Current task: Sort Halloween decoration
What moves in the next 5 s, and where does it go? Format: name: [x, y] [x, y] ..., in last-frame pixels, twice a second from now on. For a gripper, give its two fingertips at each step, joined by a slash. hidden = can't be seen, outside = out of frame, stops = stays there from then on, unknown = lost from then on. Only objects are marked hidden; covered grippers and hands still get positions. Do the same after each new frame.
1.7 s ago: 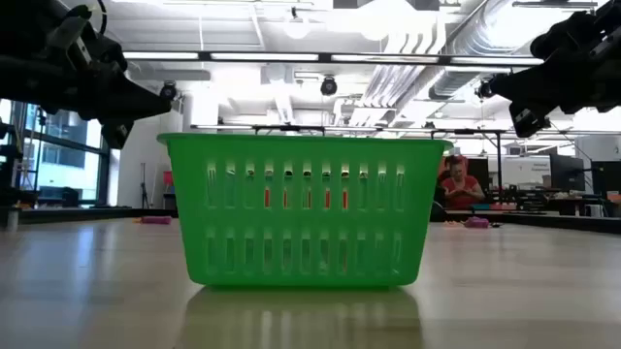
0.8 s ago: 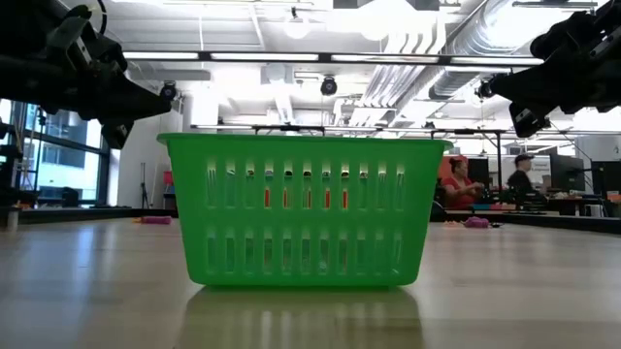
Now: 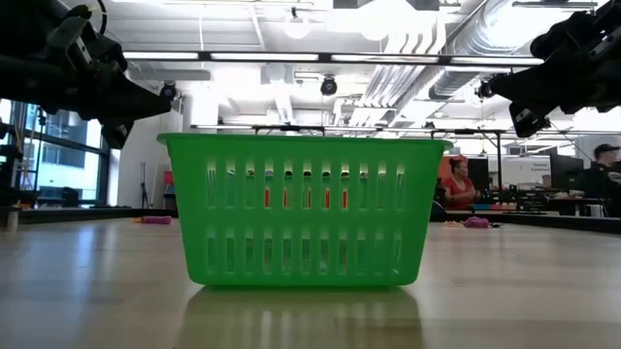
small purple decoration: [476, 224] [476, 224] [476, 224] [476, 224] [476, 224] [476, 224] [476, 224] [476, 224] [476, 224] [478, 219] [471, 185]
robot's left gripper: [170, 109]/[170, 109] [170, 109]/[170, 109] [170, 109]/[170, 109] [170, 109]/[170, 109] [170, 109]/[170, 109] [170, 109]/[170, 109] [173, 89]/[173, 89] [176, 82]/[176, 82] [176, 82]/[176, 82] [177, 76]/[177, 76] [180, 54]/[180, 54]
robot's right gripper: [490, 90]/[490, 90] [490, 90]/[490, 90] [490, 90]/[490, 90] [486, 92]/[486, 92] [496, 3]/[496, 3] [463, 102]/[475, 107] [474, 184]/[488, 183] [462, 205]/[474, 204] [474, 226]/[487, 224] [482, 227]/[486, 226] [471, 187]/[471, 187]

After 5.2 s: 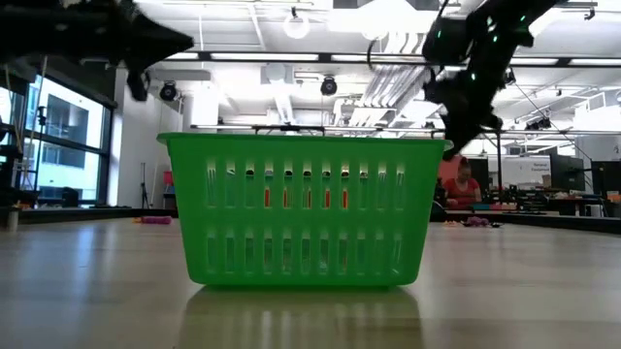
small purple decoration: [447, 155] [382, 94] [346, 47] [330, 45] [315, 43] [303, 42] [295, 22] [296, 21] [302, 75] hidden hidden
robot's left gripper: [197, 44]/[197, 44] [273, 52]/[274, 51] [317, 45]/[323, 35] [324, 45]/[330, 34] [327, 40]/[329, 37] [310, 52]/[310, 52] [295, 7]/[295, 6] [295, 1]/[295, 1] [309, 98]/[309, 97] [306, 186]/[304, 186] [308, 146]/[303, 141]
robot's right gripper: [445, 157]/[445, 157] [389, 99]/[389, 99] [353, 58]/[353, 58] [328, 52]/[328, 52] [329, 51]/[329, 51] [350, 53]/[356, 60] [366, 9]/[371, 28] outside outside outside outside

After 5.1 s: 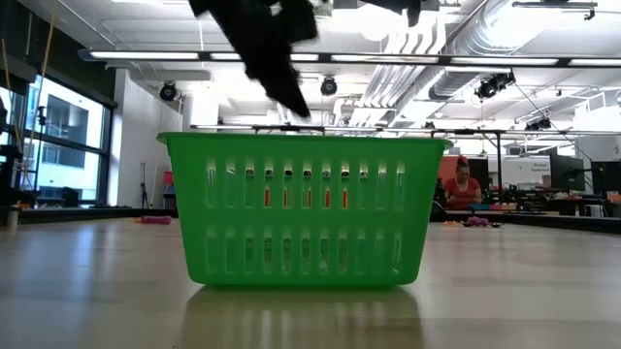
robot's left gripper: [305, 115]/[301, 108] outside outside [226, 75]/[234, 69] [172, 183]/[173, 182] [173, 207]/[168, 207] [164, 213]/[158, 213] [162, 222]/[156, 224] [174, 205]/[174, 205] [248, 72]/[248, 72] outside
robot's right gripper: outside outside outside outside outside/[356, 7] outside/[357, 13] [358, 4]/[359, 22] [358, 4]/[359, 22] [358, 4]/[359, 21] outside/[356, 3] outside

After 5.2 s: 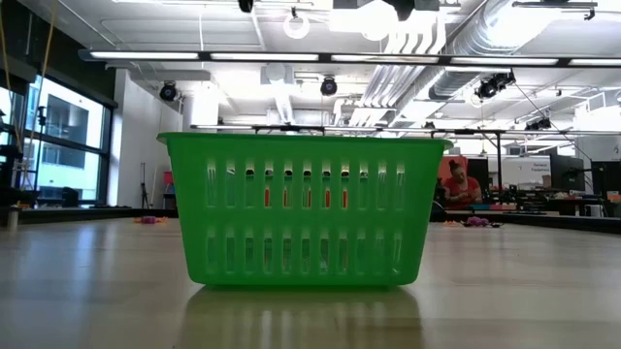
robot's left gripper: outside outside [303, 156]/[303, 156] [294, 212]/[294, 211] [295, 149]/[293, 140] outside outside outside outside stops
robot's right gripper: outside outside outside outside outside outside outside [411, 91]/[427, 97] [461, 194]/[484, 199] [467, 216]/[490, 222] [471, 216]/[483, 219]

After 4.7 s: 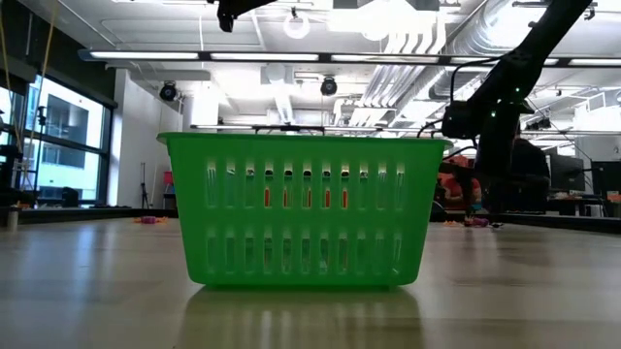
small purple decoration: [477, 221] [472, 221] [471, 220] [471, 208] [458, 176] hidden hidden hidden [302, 133] hidden hidden
robot's right gripper: [470, 216]/[490, 221] [467, 215]/[477, 218] [470, 219]/[480, 221] [472, 224]/[480, 225] [465, 178]/[466, 178] [399, 6]/[399, 7] outside outside [300, 118]/[300, 119] [309, 185]/[309, 186] [328, 86]/[328, 87]

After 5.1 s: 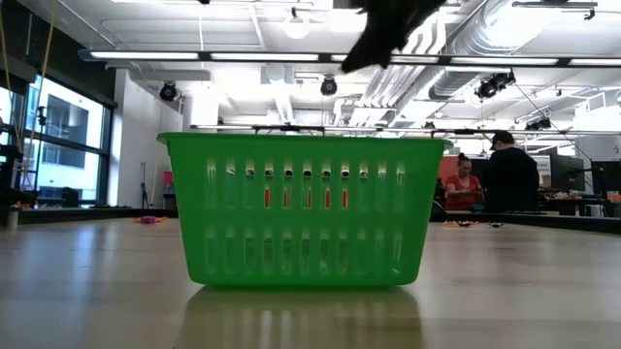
robot's left gripper: outside outside outside outside [115, 2]/outside outside outside outside outside outside outside
robot's right gripper: [346, 68]/[346, 69] outside outside outside outside [384, 18]/[383, 20] [387, 32]/[387, 34] [388, 36]/[388, 37] [388, 41]/[388, 42] [390, 46]/[390, 47] [390, 48]/[390, 49]

